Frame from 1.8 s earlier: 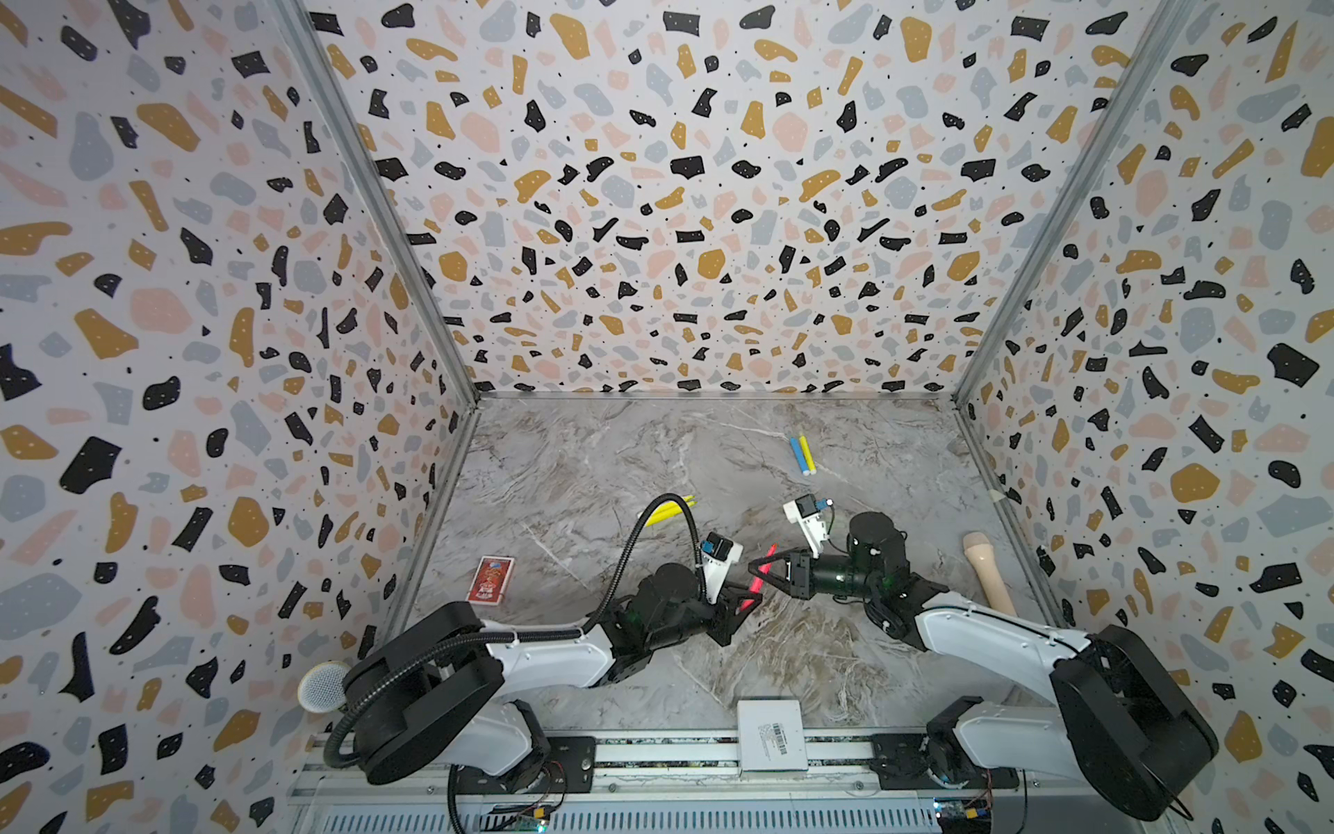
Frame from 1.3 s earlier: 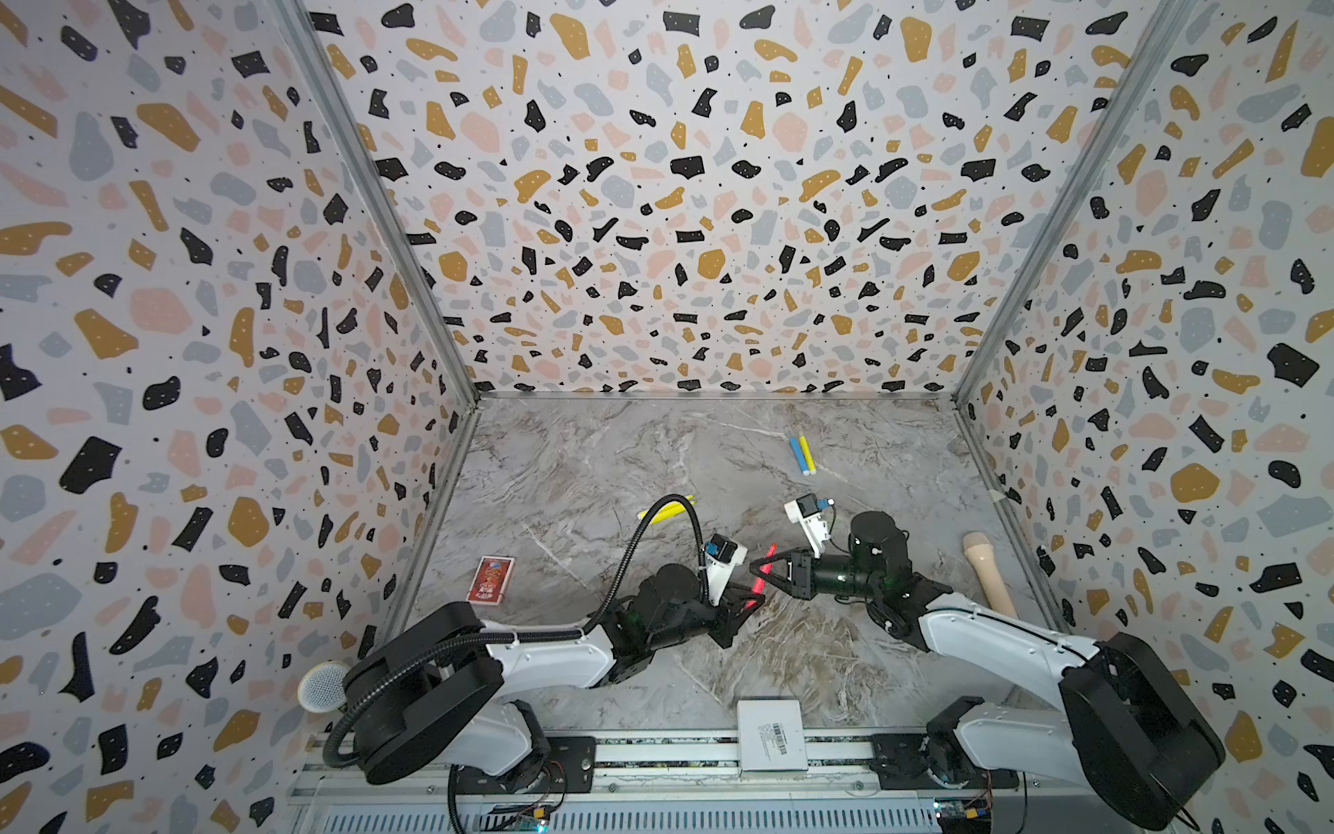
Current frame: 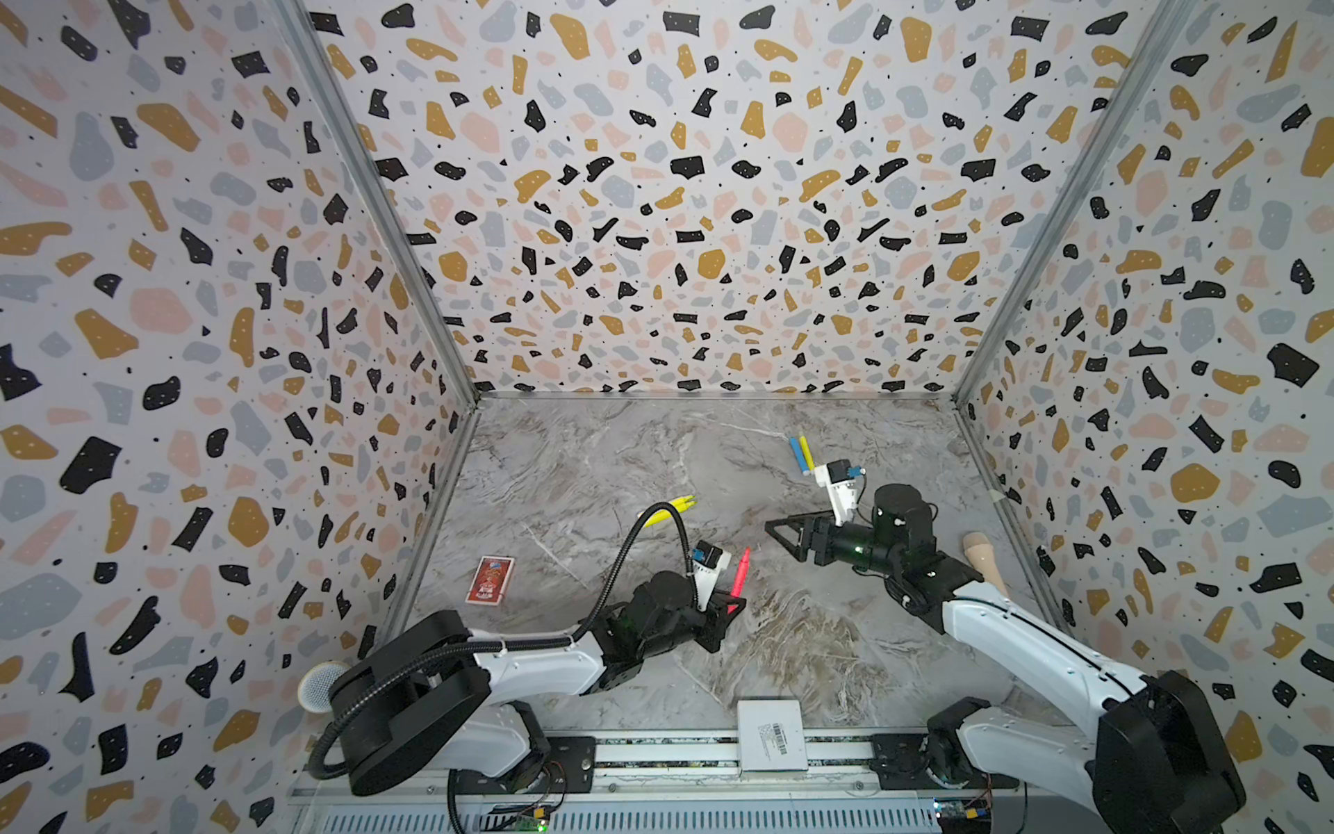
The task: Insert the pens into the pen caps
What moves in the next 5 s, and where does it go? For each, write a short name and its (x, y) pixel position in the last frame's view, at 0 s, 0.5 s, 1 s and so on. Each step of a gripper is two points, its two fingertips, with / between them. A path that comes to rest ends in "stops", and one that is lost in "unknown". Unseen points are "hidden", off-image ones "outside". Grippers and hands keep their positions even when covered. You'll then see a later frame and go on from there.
pink highlighter pen: (738, 584) (717, 585) (700, 586) (696, 587) (693, 588) stops
robot's left gripper: (739, 597)/(743, 600) (717, 606)/(721, 608) (704, 605)/(708, 607) (699, 605)/(703, 607) (697, 606)/(701, 608) stops
robot's right gripper: (768, 526)/(788, 521) (797, 500)/(824, 506) (790, 497)/(817, 499) (790, 509)/(817, 509) (783, 528)/(810, 526) (781, 527)/(808, 524) (762, 534)/(789, 529) (757, 555)/(782, 549) stops

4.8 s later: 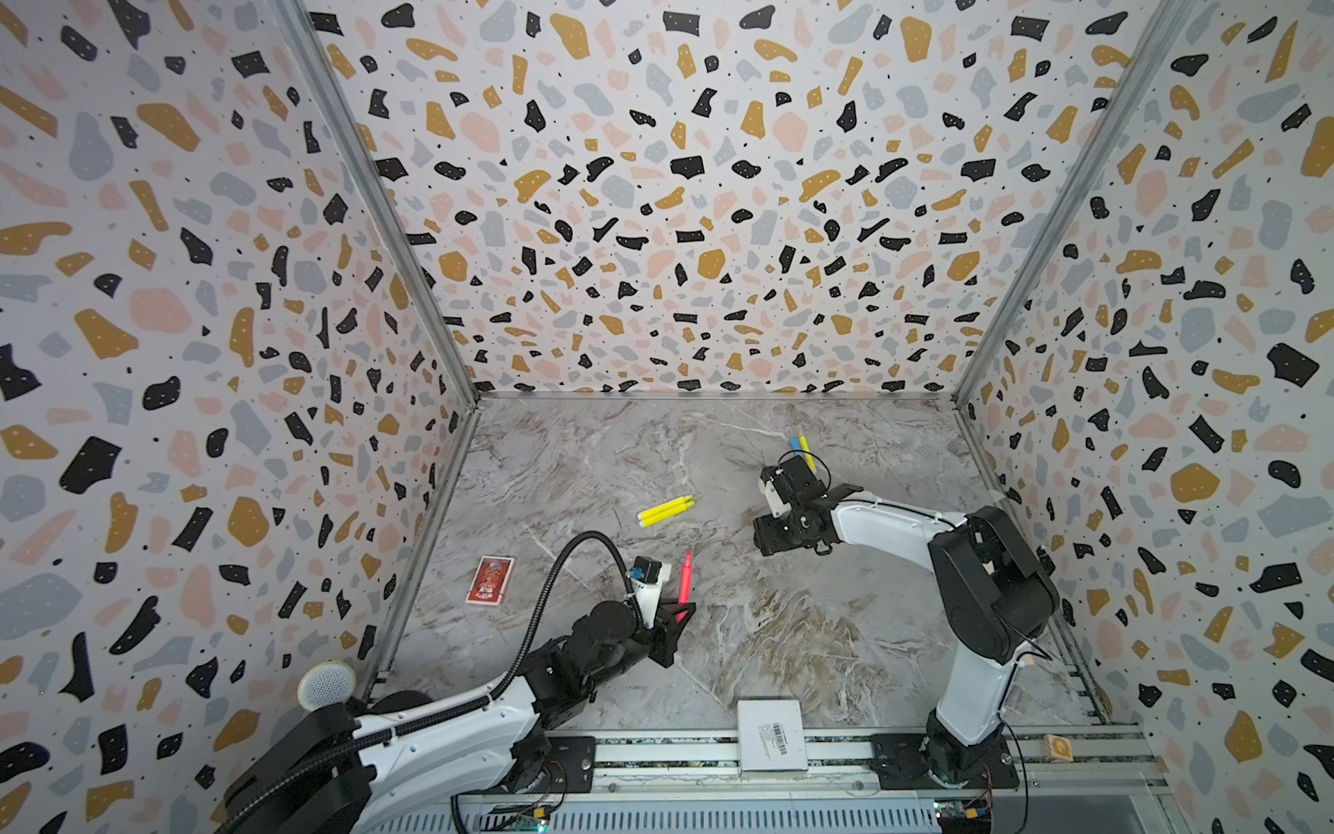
pink highlighter pen: (684, 584) (684, 584) (684, 584) (684, 584) (684, 584) (682, 584) (682, 584) (682, 584) (684, 584) (704, 589) (729, 588)
clear pen cap: hidden hidden hidden hidden hidden hidden hidden hidden (784, 536) (758, 517) (737, 520)
robot's left gripper: (689, 602)/(693, 604) (688, 602)/(693, 604) (688, 602)/(692, 604) (687, 602)/(691, 604) (687, 601)/(691, 603) (686, 601)/(690, 603) (686, 603)/(690, 605) (686, 603)/(690, 604) (687, 601)/(692, 603) (712, 605)/(716, 607) (740, 607)/(743, 609)
robot's right gripper: (755, 542)/(781, 535) (762, 551)/(789, 544) (764, 544)/(791, 537) (762, 542)/(790, 535) (768, 552)/(795, 544) (773, 537)/(799, 530) (790, 534)/(811, 531) (796, 538)/(803, 537) (780, 534)/(785, 534) (754, 515)/(756, 514) (734, 516)/(735, 514)

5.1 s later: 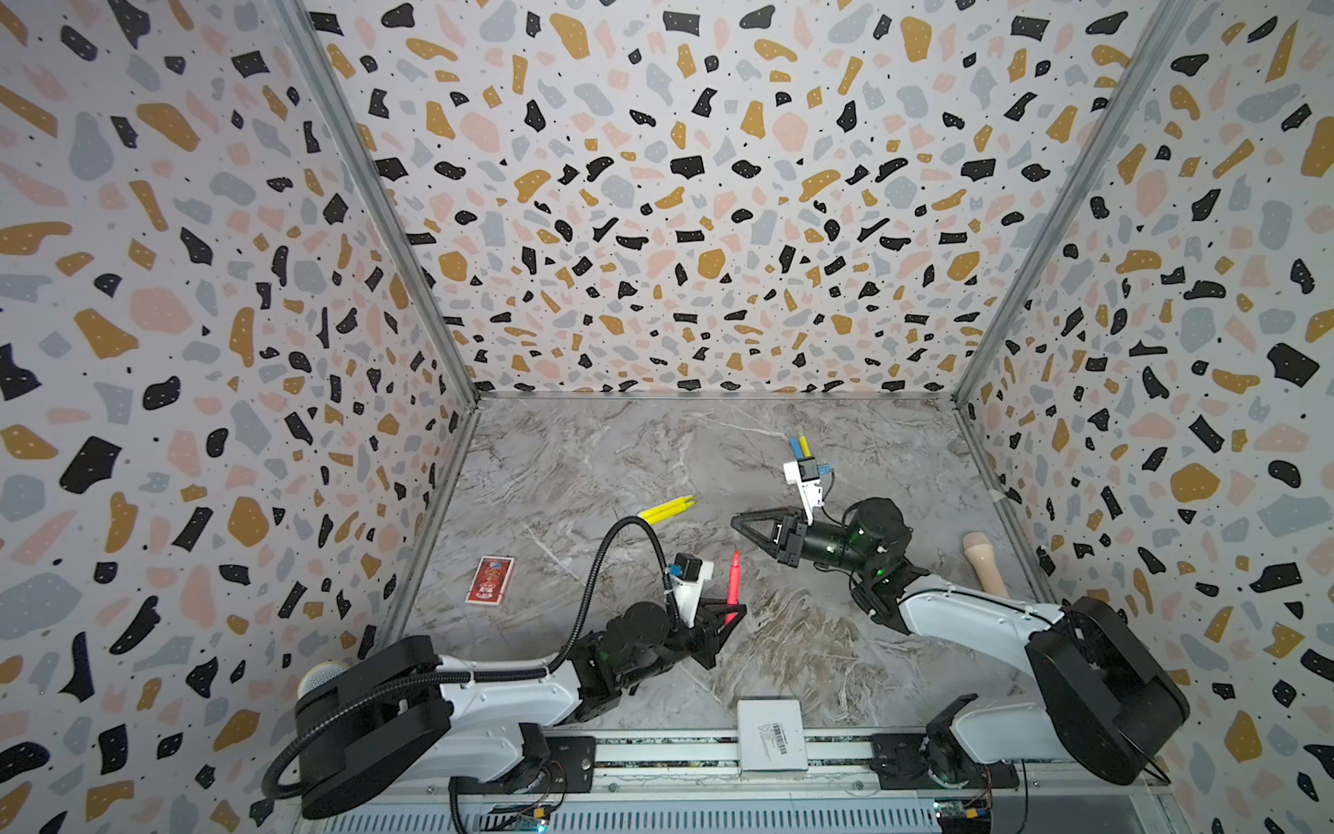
pink highlighter pen: (734, 588) (734, 588) (732, 586) (730, 584) (723, 573) (721, 578) (720, 589) (718, 602) (712, 608) (707, 601) (702, 577)
clear pen cap: (734, 521) (732, 530) (730, 538) (730, 548) (723, 540) (723, 546) (721, 560) (721, 573) (718, 579) (711, 571) (703, 542)
robot's left gripper: (740, 606)/(744, 608) (740, 605)/(744, 608) (739, 602)/(743, 604) (737, 600)/(740, 602) (731, 593)/(735, 596) (729, 595)/(733, 598) (729, 595)/(733, 598) (725, 604)/(729, 606) (715, 620)/(718, 624) (712, 618)/(715, 621) (704, 561)/(707, 564)
robot's right gripper: (733, 520)/(734, 518) (730, 528)/(731, 526) (729, 534)/(730, 532) (724, 557)/(725, 552) (735, 568)/(740, 553) (714, 531)/(725, 517) (708, 540)/(717, 528) (706, 554)/(709, 551) (705, 574)/(709, 571) (703, 569)/(707, 566) (722, 572)/(738, 552)

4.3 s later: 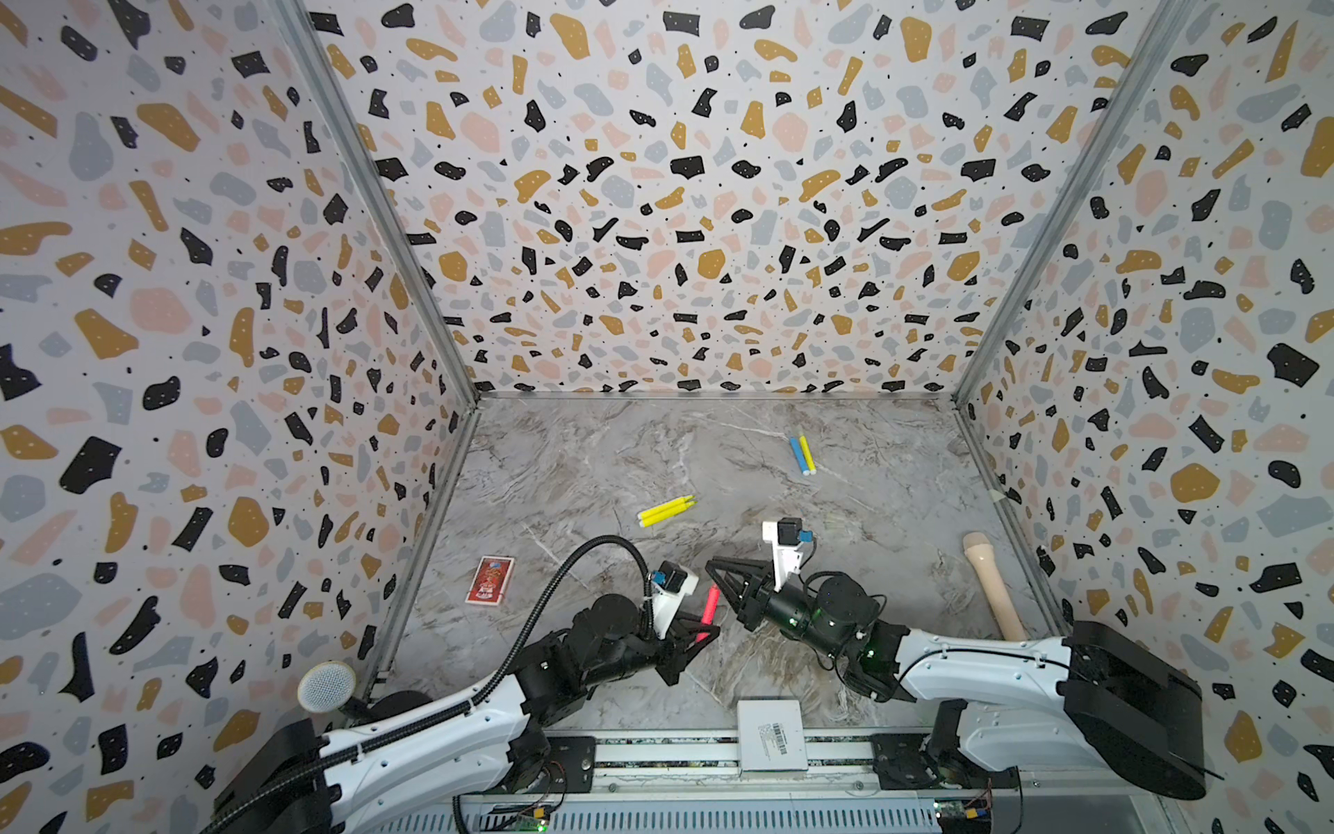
pink highlighter pen: (709, 611) (704, 587) (699, 563) (697, 548) (707, 540) (738, 509) (756, 476) (775, 460) (788, 455) stops
clear pen cap: (715, 582) (706, 554) (697, 526) (693, 510) (705, 503) (737, 475) hidden hidden hidden hidden (780, 438)
robot's left gripper: (713, 619)/(716, 622) (711, 580)/(714, 583) (706, 561)/(710, 564) (710, 564)/(713, 567) (711, 566)/(714, 569) (683, 560)/(709, 570) (670, 563)/(697, 570) (664, 560)/(692, 568) (662, 560)/(691, 567) (659, 553)/(688, 560) (629, 534)/(658, 534)
robot's right gripper: (707, 574)/(710, 571) (710, 576)/(724, 558) (711, 578)/(722, 557) (691, 550)/(698, 535) (692, 553)/(694, 549) (739, 502)/(743, 500) (747, 474)/(752, 473) (772, 450)/(777, 448) (779, 450)/(793, 447) (754, 453)/(774, 447) (758, 474)/(779, 461)

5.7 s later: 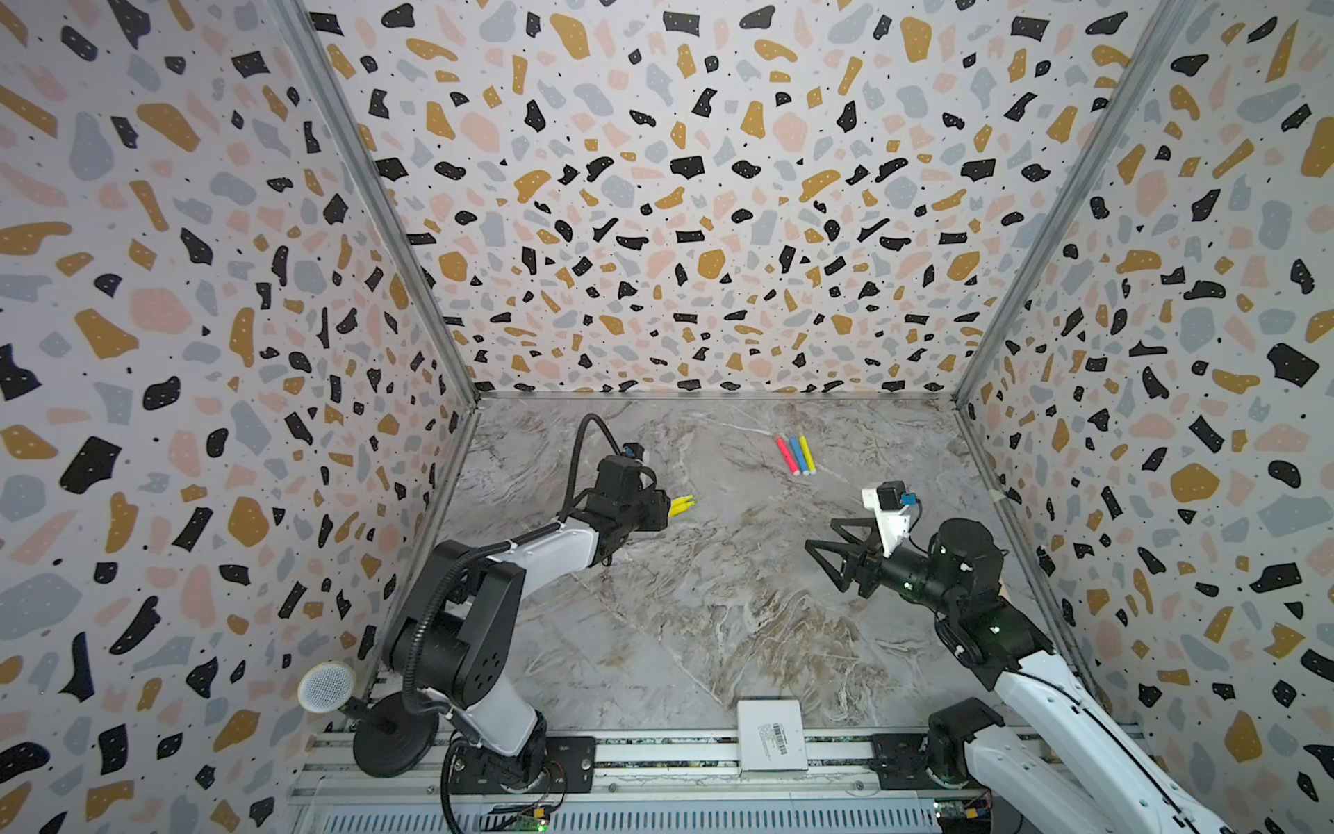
yellow highlighter pen: (669, 513) (669, 513) (669, 513) (678, 517) (688, 521) (686, 532) (690, 538) hidden hidden hidden (746, 567)
robot's left gripper: (646, 500)/(669, 500) (659, 497)/(681, 498) (661, 507)/(683, 509) (670, 510)/(691, 513) (683, 515)/(703, 520) (679, 523)/(700, 528) (676, 529)/(698, 535) (668, 532)/(691, 539) (666, 544)/(681, 548) (682, 563)/(685, 565) (732, 584)/(735, 586)
robot's right gripper: (807, 544)/(830, 524) (812, 552)/(836, 535) (812, 552)/(837, 535) (812, 552)/(837, 535) (813, 553)/(837, 536) (813, 553)/(838, 536) (814, 553)/(839, 536) (814, 552)/(839, 536) (816, 550)/(841, 534) (815, 551)/(841, 535) (772, 584)/(785, 573)

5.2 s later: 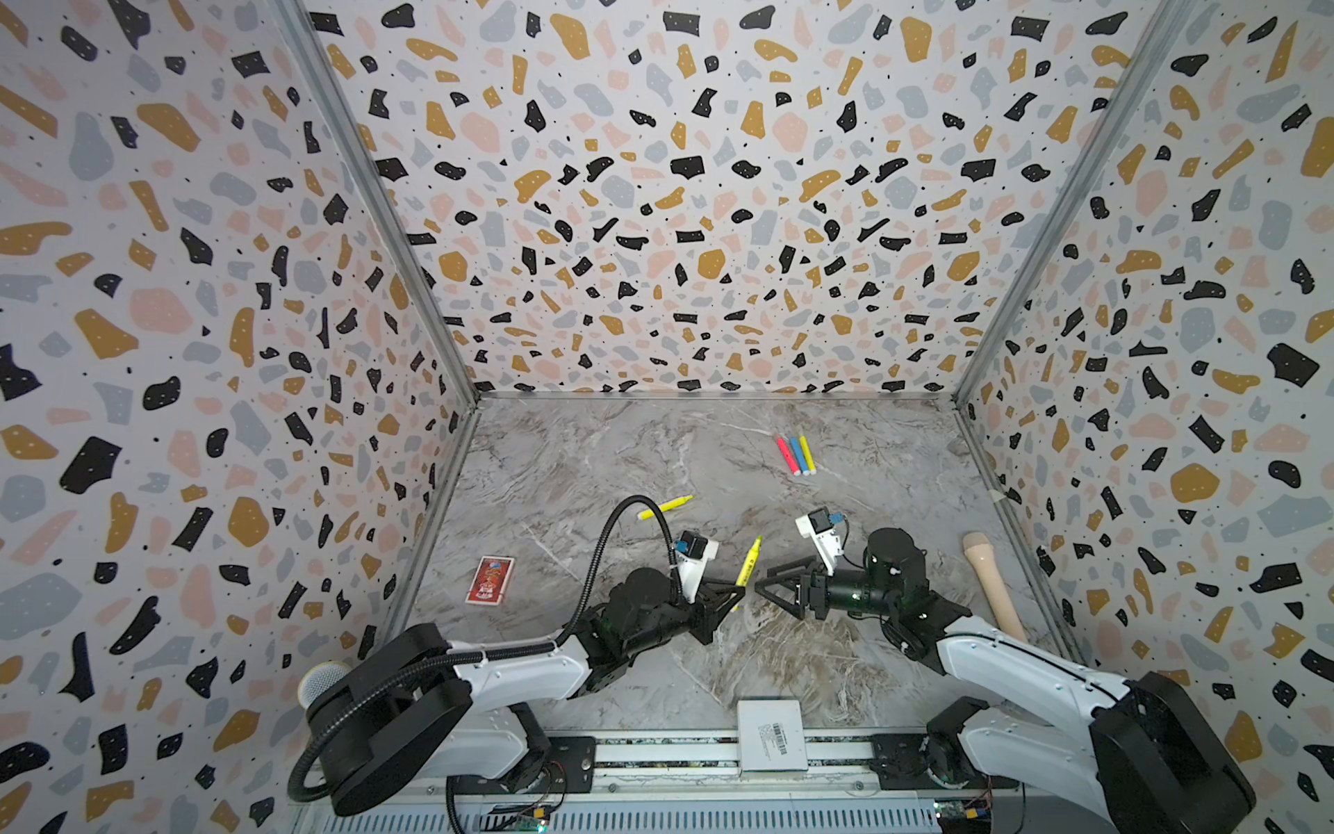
yellow highlighter pen: (746, 567) (749, 566) (752, 566) (747, 566) (739, 566) (713, 576) (686, 587) (672, 594) stops
robot's left gripper: (738, 587)/(741, 589) (746, 589)/(749, 592) (742, 587)/(754, 596) (748, 588)/(756, 594) (744, 587)/(747, 590) (723, 592)/(727, 594) (692, 605)/(696, 607) (678, 612)/(682, 614) stops
robot's right gripper: (757, 585)/(768, 574) (747, 567)/(753, 562) (745, 566)/(746, 564) (741, 571)/(742, 569) (738, 574)/(749, 564) (805, 503)/(832, 508) (814, 510)/(843, 516) (814, 516)/(842, 521) (780, 532)/(807, 532) (776, 514)/(804, 513) (772, 530)/(799, 529)

